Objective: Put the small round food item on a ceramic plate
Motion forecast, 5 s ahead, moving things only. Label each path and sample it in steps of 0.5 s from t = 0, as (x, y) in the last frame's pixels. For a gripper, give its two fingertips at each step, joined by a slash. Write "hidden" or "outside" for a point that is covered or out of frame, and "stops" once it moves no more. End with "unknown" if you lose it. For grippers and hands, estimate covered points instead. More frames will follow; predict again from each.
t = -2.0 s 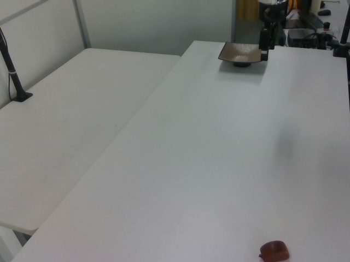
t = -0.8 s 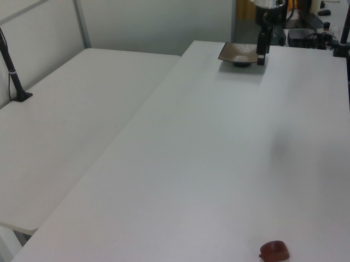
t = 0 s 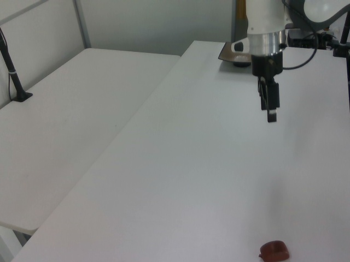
small reddish-brown food item: (275, 252) (275, 252) (275, 252) (275, 252) (275, 253) (274, 252) (273, 252) (268, 236) (256, 179) (245, 118) (236, 81)
gripper: (266, 111)/(272, 122) (280, 153)/(295, 168) (268, 187)/(280, 206) (261, 222)/(272, 247) (262, 226)/(274, 252) (268, 234)/(282, 260) (273, 246)/(279, 256) (270, 243)/(272, 247) (256, 179)/(258, 183) (246, 116)/(247, 119) (240, 76)/(240, 78)

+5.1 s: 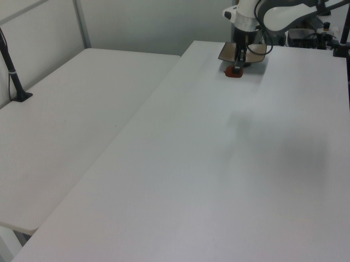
small reddish-brown food item: (234, 71) (227, 46) (240, 42) (244, 41) (243, 51) stops
gripper: (236, 70)/(236, 72) (229, 43)/(227, 45) (241, 39)/(239, 39) (247, 40)/(243, 39) (250, 44)/(239, 42) (253, 47)/(239, 48) (255, 46)/(244, 49) (263, 40)/(256, 43) (272, 33)/(271, 37) (275, 40)/(267, 46) (265, 49)/(256, 57)

